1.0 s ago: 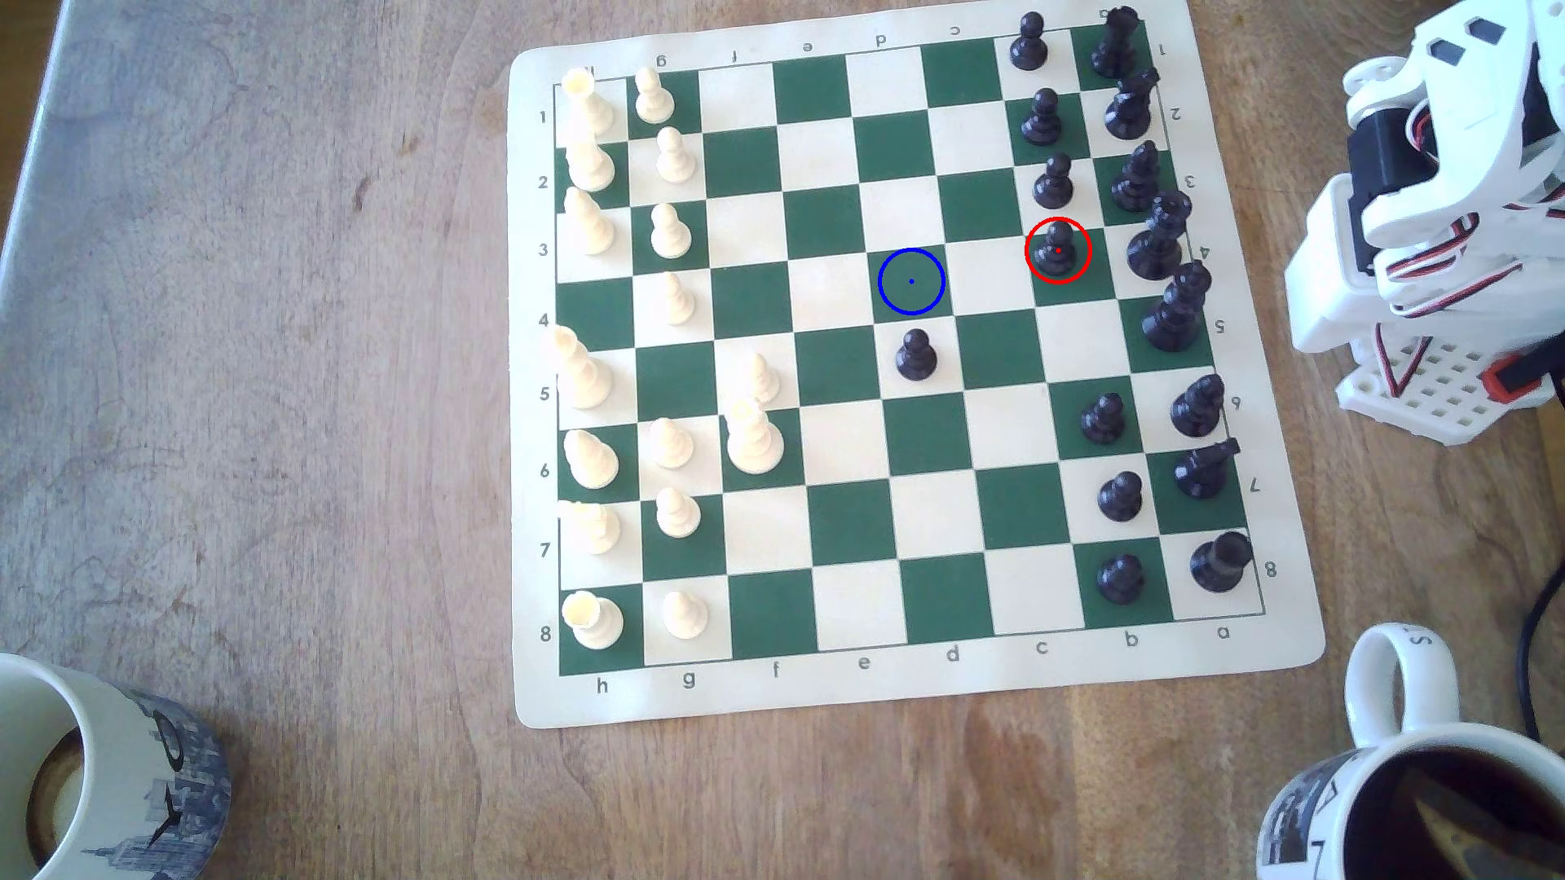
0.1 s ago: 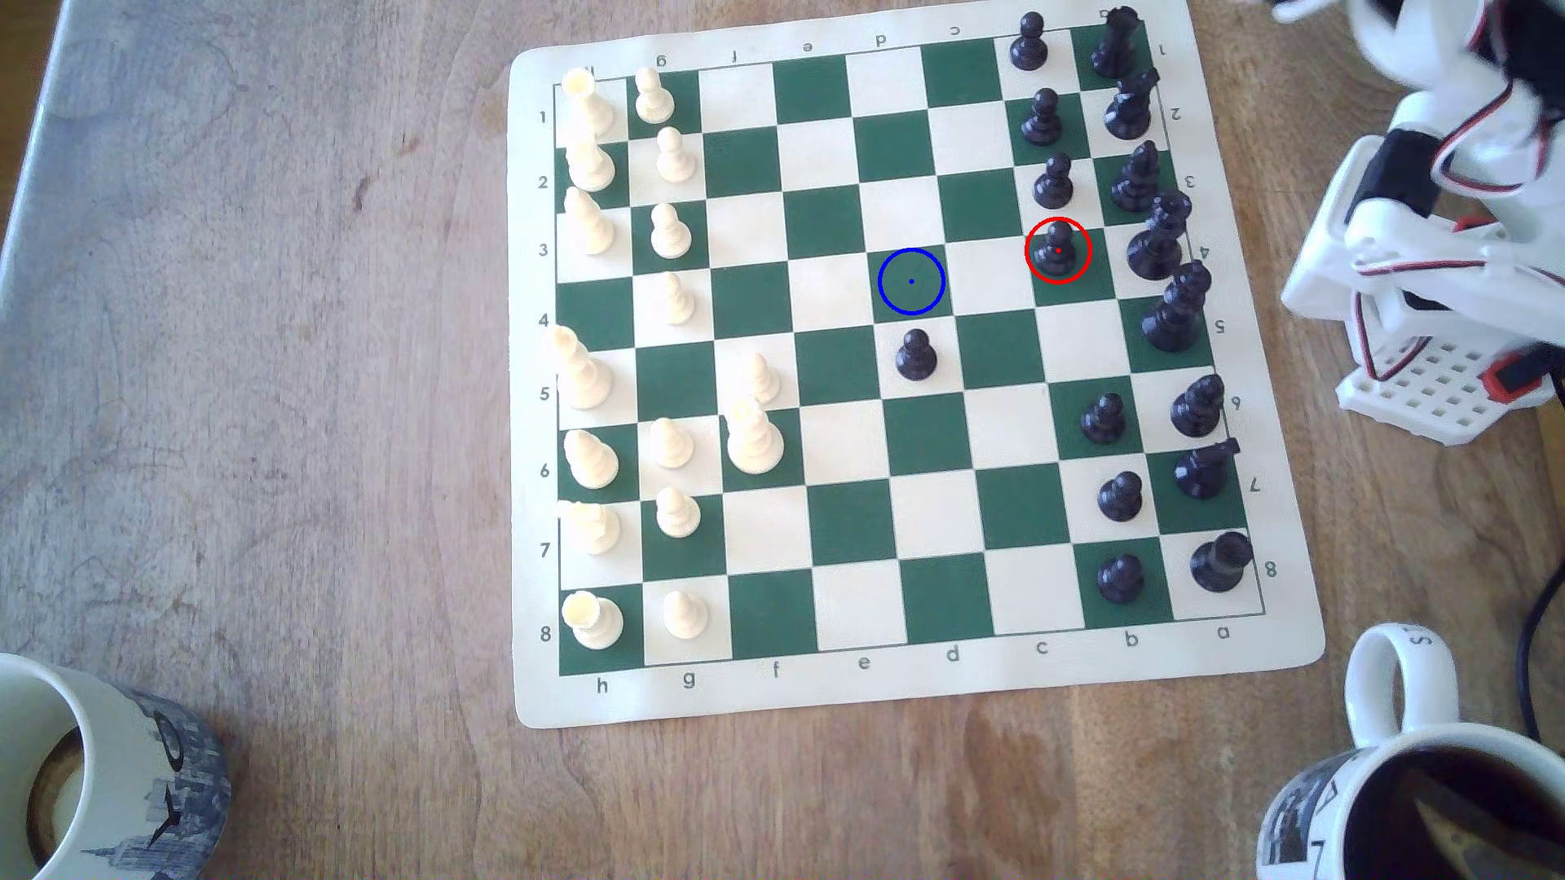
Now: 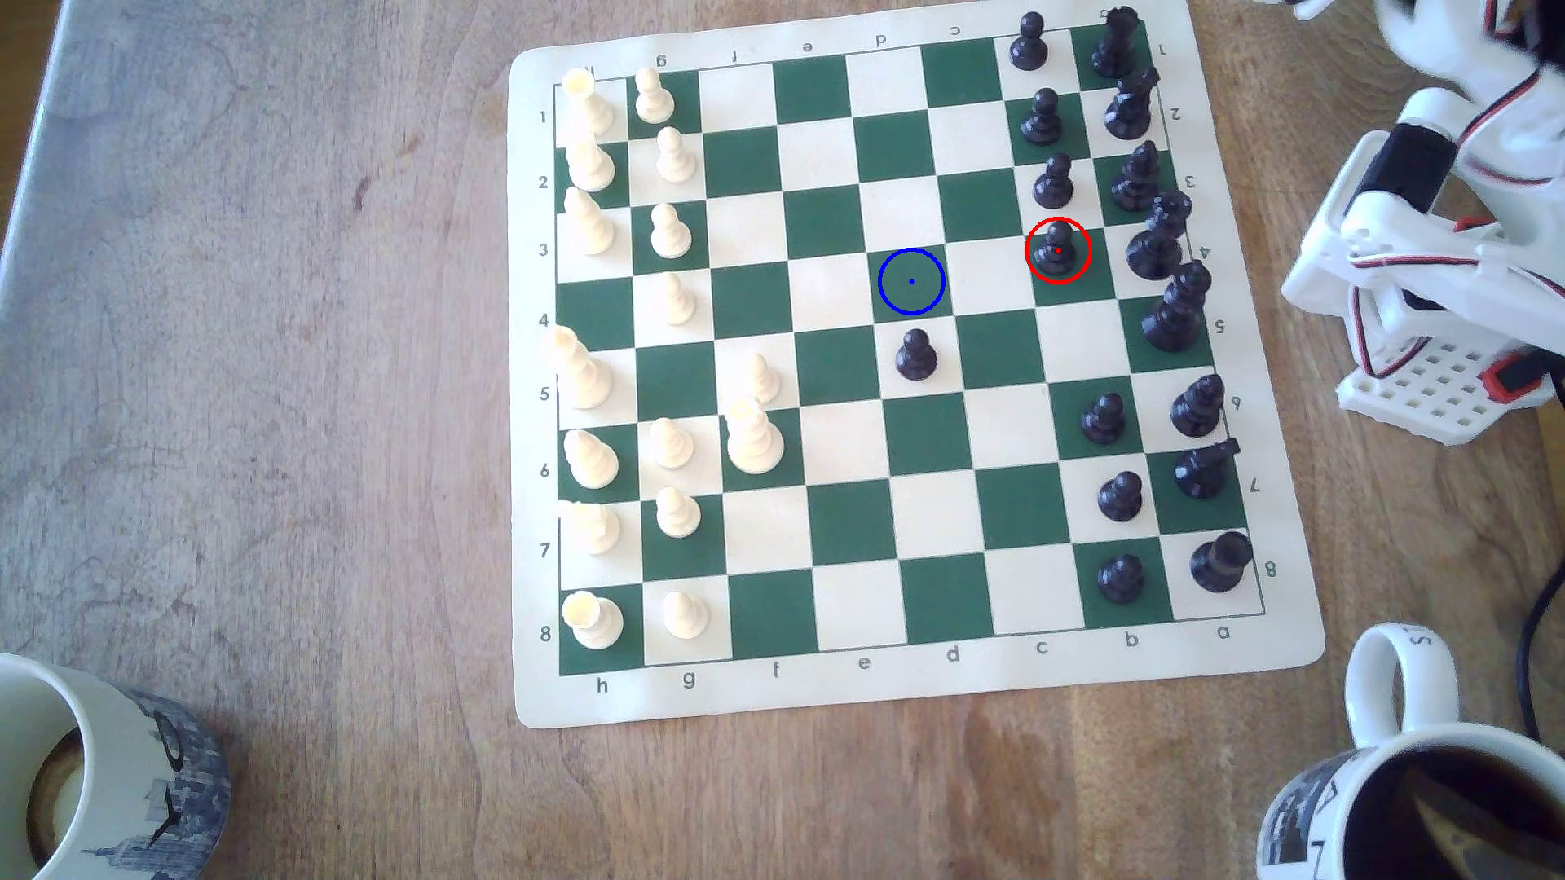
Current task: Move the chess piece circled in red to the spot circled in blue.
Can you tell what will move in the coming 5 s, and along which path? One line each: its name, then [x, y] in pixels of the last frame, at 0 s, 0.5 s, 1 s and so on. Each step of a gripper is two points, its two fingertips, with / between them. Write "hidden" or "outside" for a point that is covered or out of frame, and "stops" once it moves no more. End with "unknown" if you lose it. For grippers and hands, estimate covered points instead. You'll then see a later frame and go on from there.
gripper: outside outside [1124, 81]/[1106, 115] [1088, 146]/[1070, 184] [1079, 195]/[1064, 234] [1056, 207]/[1042, 243] [1043, 223]/[1031, 255] [1041, 228]/[1031, 257] [1052, 232]/[1045, 253] [1052, 235]/[1047, 249] [1052, 213]/[1048, 226]

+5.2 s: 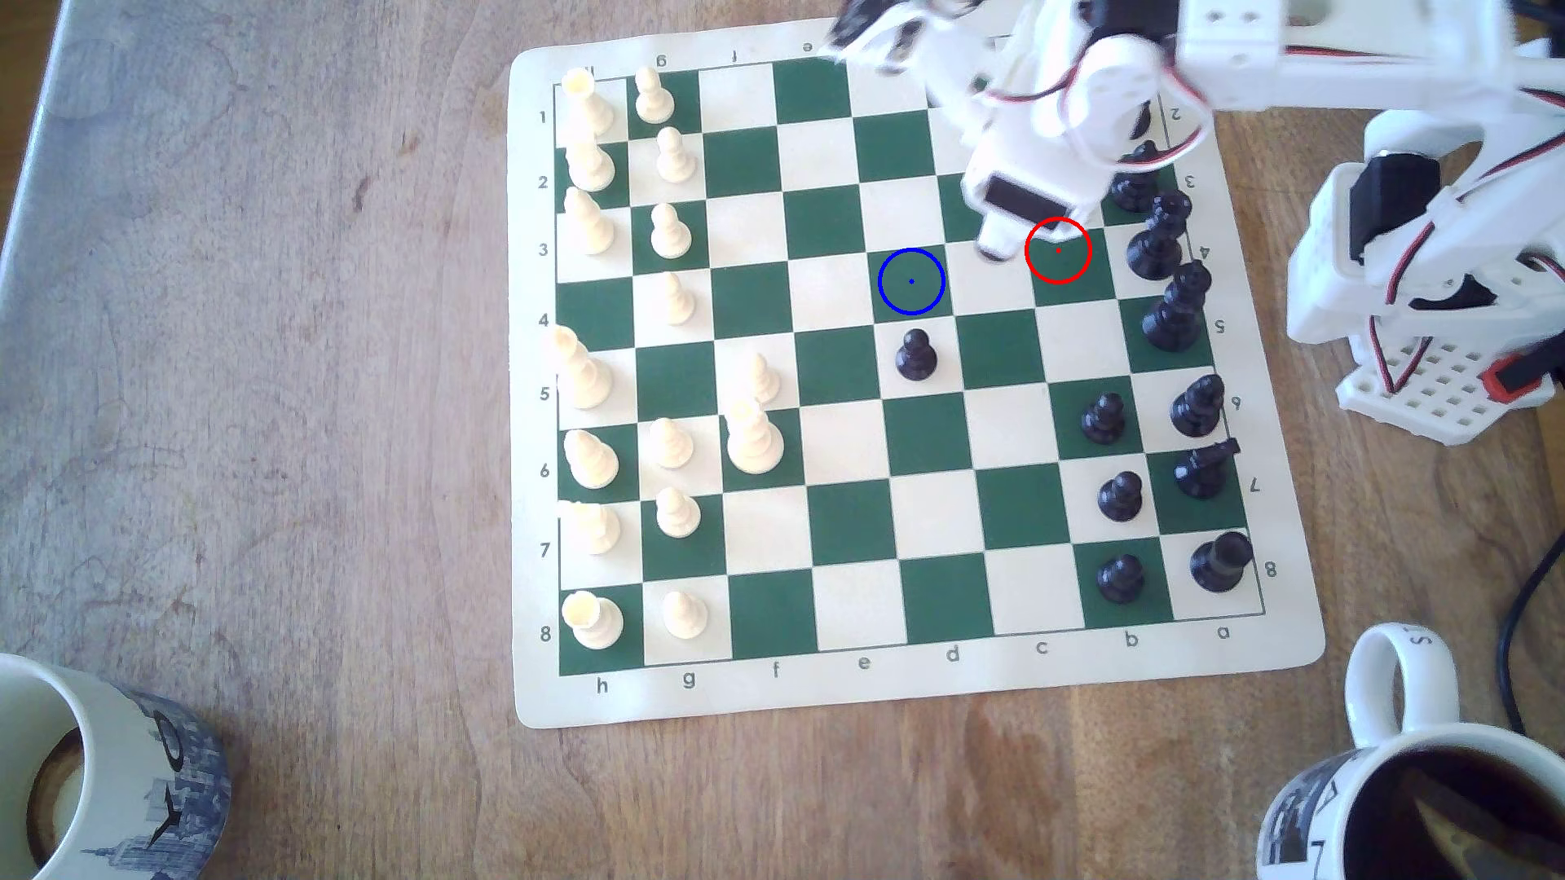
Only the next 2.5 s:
gripper: [1000, 221]/[997, 235] [925, 267]/[923, 280] [920, 266]/[918, 279] [905, 276]/[903, 289] stops

